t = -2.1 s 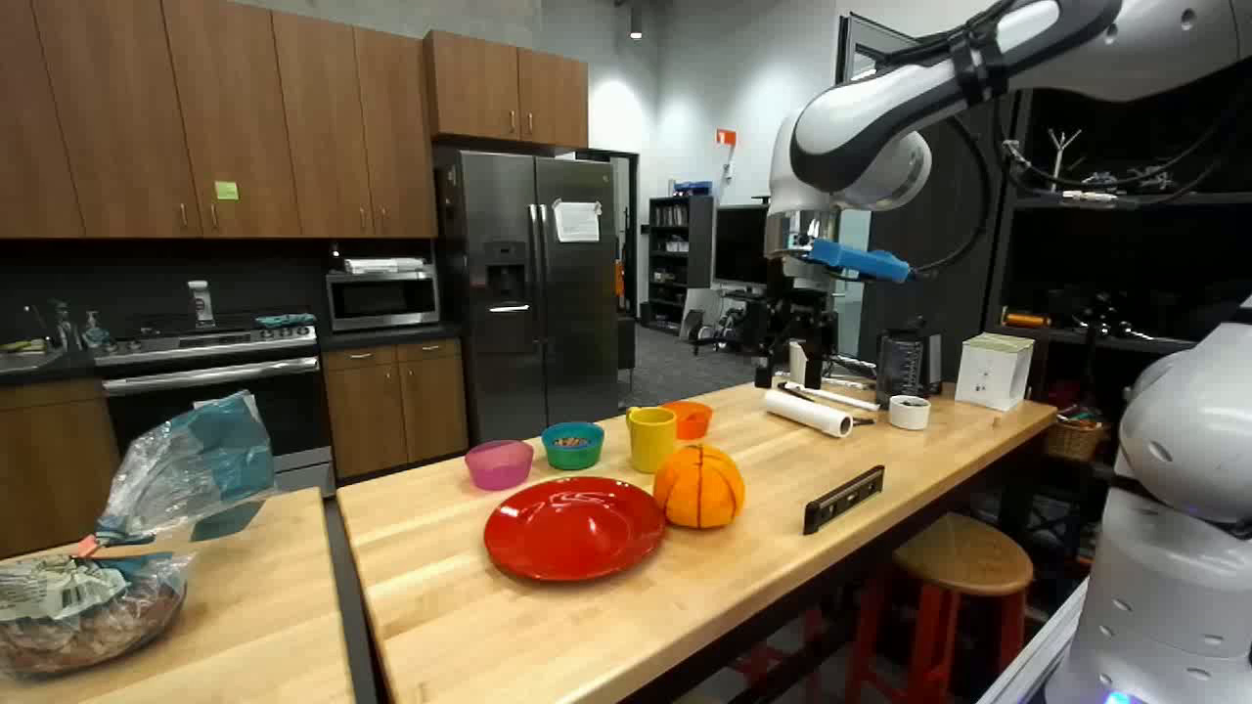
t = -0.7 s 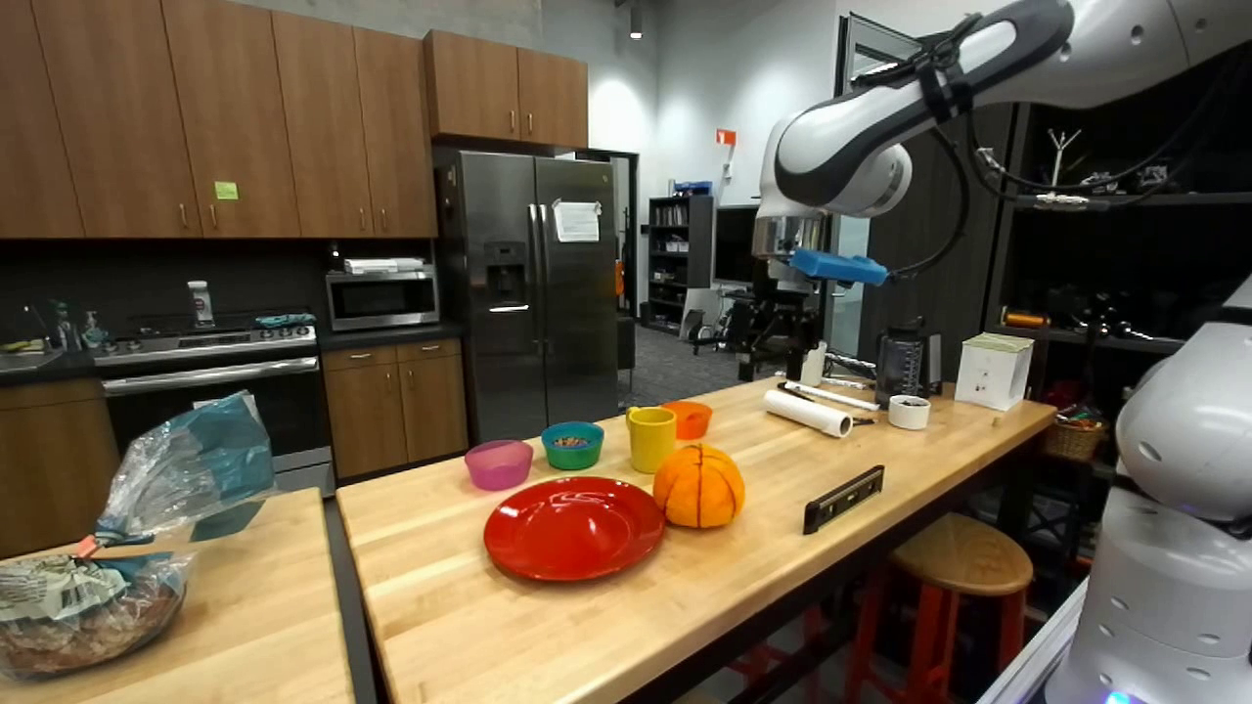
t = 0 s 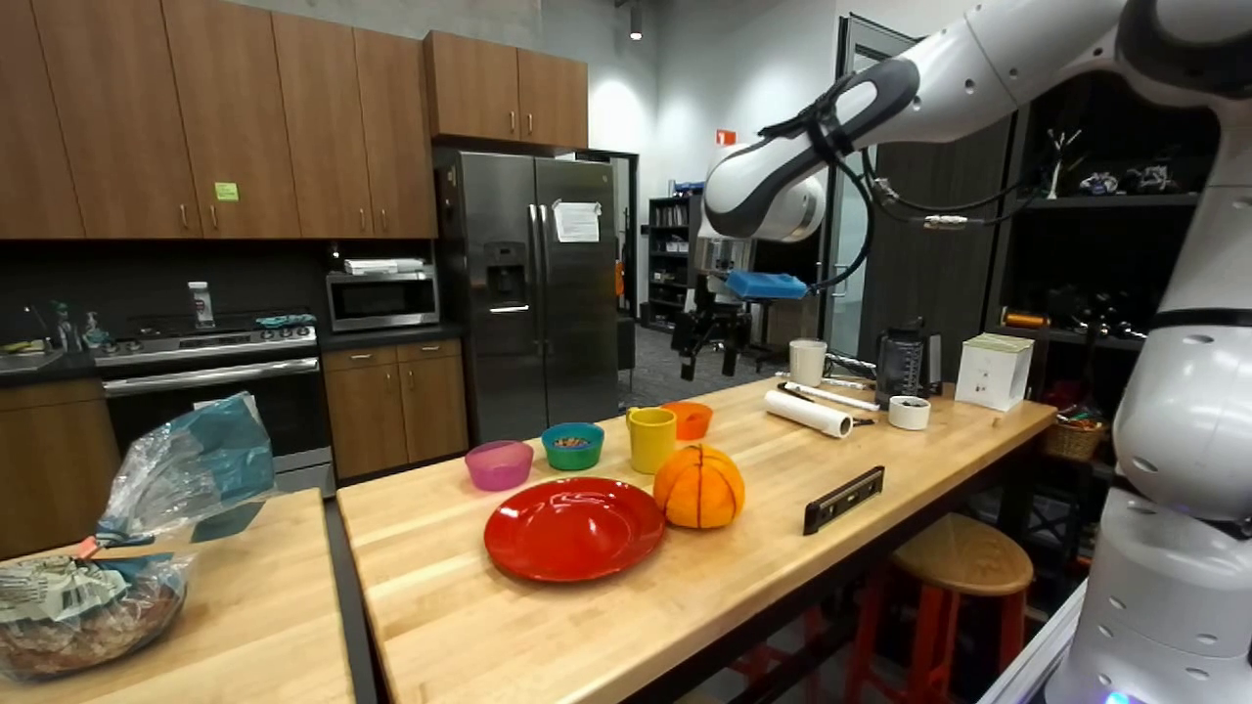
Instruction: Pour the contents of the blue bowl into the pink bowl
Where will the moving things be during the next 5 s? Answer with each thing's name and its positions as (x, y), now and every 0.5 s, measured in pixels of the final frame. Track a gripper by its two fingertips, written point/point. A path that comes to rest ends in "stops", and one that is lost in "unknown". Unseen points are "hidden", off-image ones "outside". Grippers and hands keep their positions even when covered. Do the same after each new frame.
gripper: (727, 378)/(690, 382) (701, 373)/(665, 378) (701, 374)/(665, 379) (699, 376)/(663, 380) (661, 379)/(626, 384) (630, 376)/(596, 381) (610, 382)/(577, 387) (610, 398)/(579, 407) (610, 413)/(578, 422) (611, 424)/(579, 434) (610, 429)/(581, 437)

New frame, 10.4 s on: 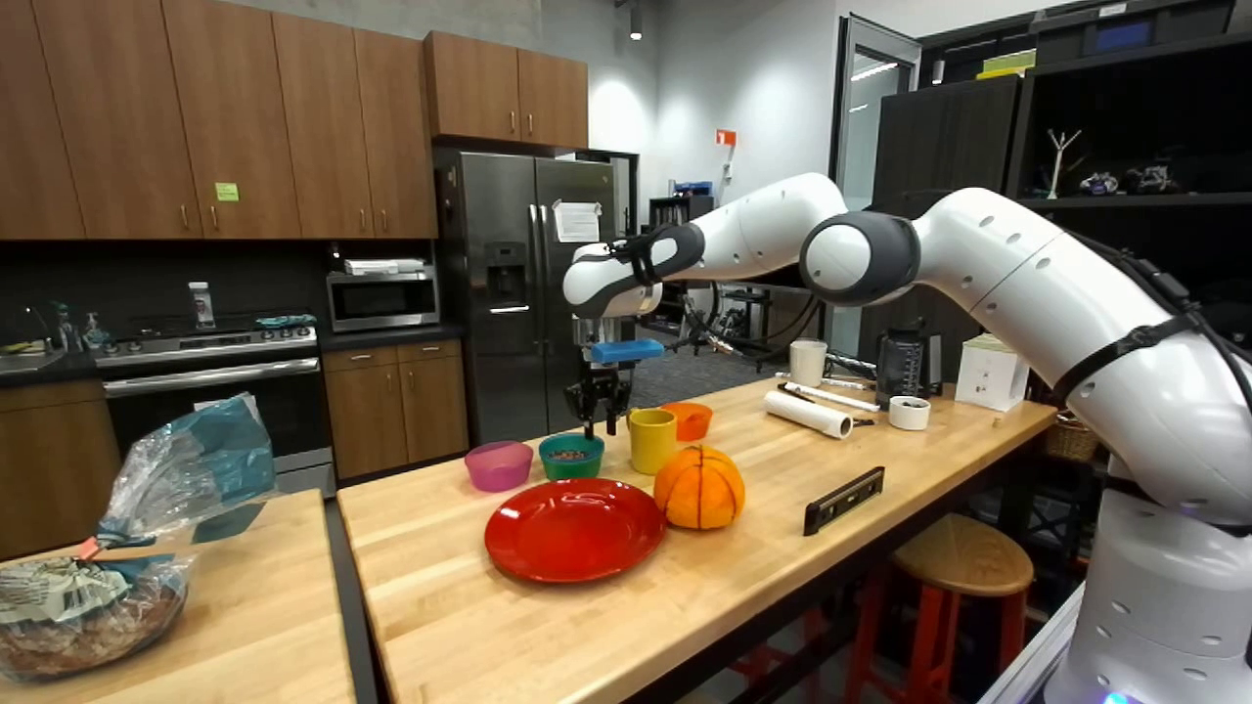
teal blue bowl: (571, 458) (571, 458) (571, 458) (573, 458) (575, 459) (577, 460) (577, 460) (577, 460) (570, 458) (558, 448) (548, 430)
gripper: (612, 434)/(592, 438) (602, 438)/(601, 438) (601, 437)/(601, 437) (594, 423)/(594, 423) (604, 429)/(603, 429) (617, 441)/(602, 444) (624, 440)/(591, 447) (616, 449)/(591, 455) (600, 450)/(597, 451) (587, 438)/(584, 438) (578, 417)/(575, 417)

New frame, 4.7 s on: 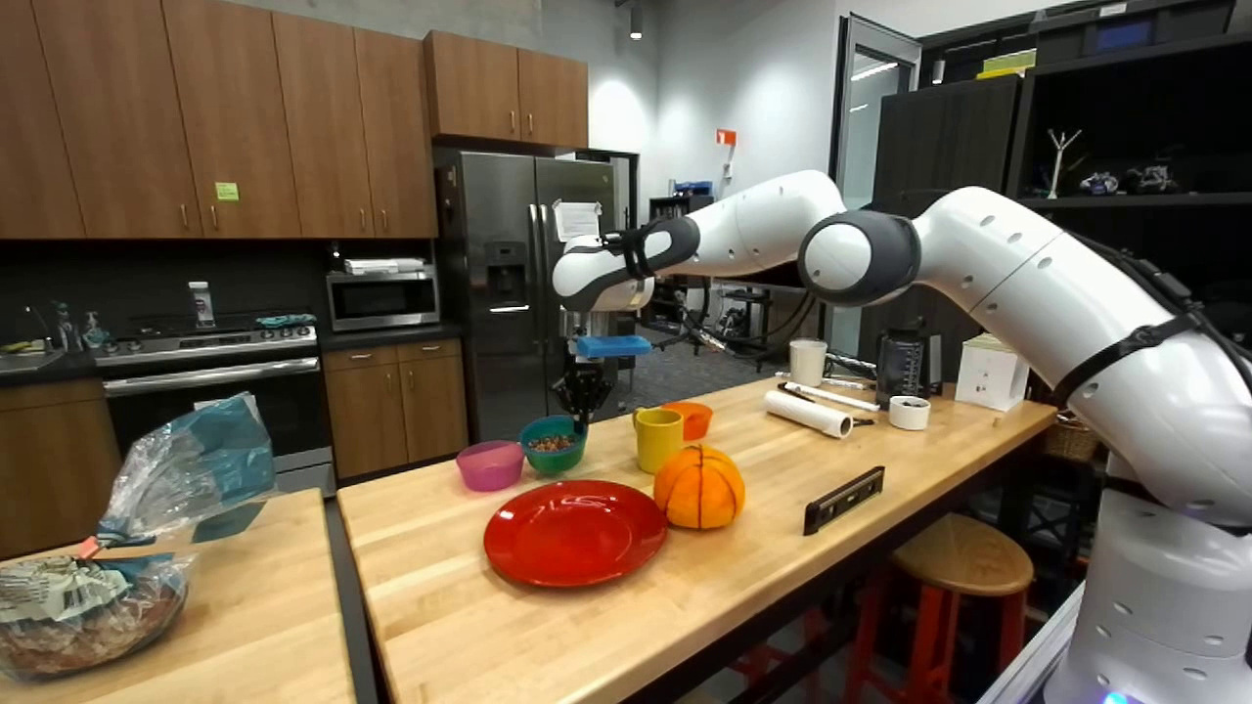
teal blue bowl: (554, 444) (545, 423) (537, 404) (531, 408) (520, 412) (511, 412) stops
gripper: (584, 432)/(581, 432) (575, 410)/(572, 410) (570, 388)/(567, 389) (564, 389)/(561, 391) (552, 394)/(549, 396) (544, 393)/(542, 394) (538, 388)/(535, 390) (538, 393)/(536, 395) stops

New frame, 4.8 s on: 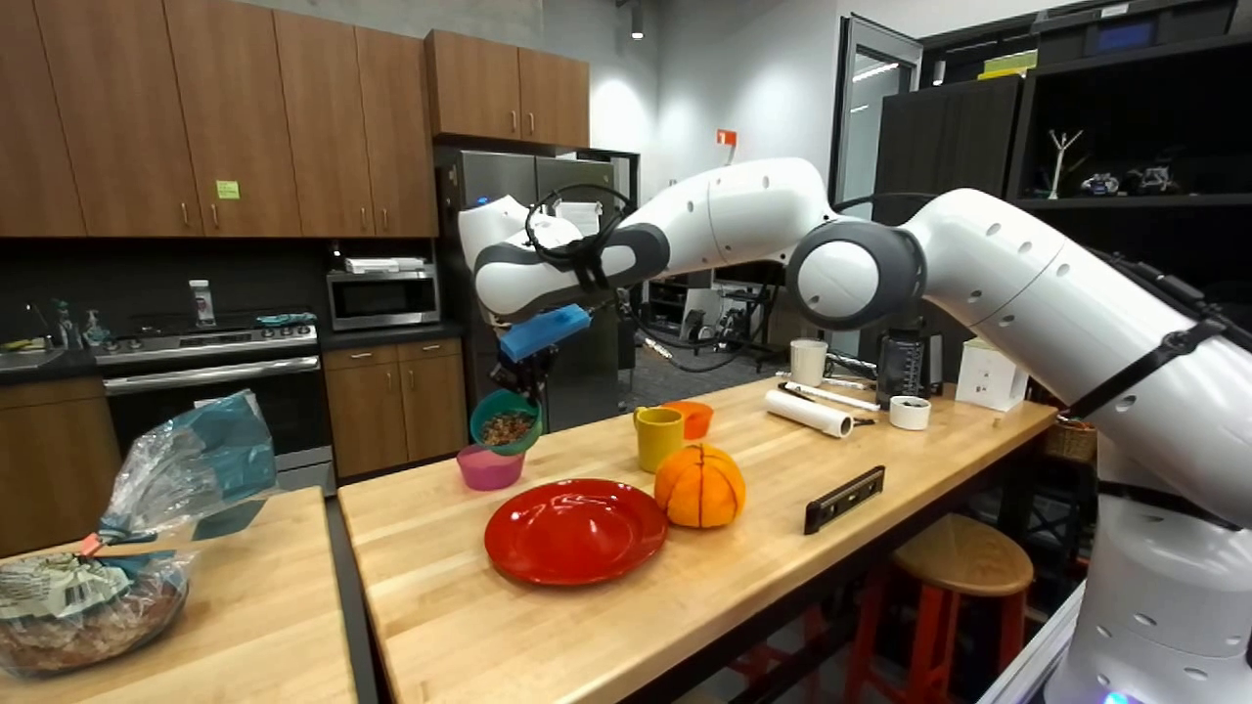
teal blue bowl: (505, 422) (503, 411) (503, 400) (492, 395) stops
gripper: (538, 402)/(536, 404) (533, 391)/(530, 393) (534, 378)/(532, 380) (522, 374)/(519, 376) stops

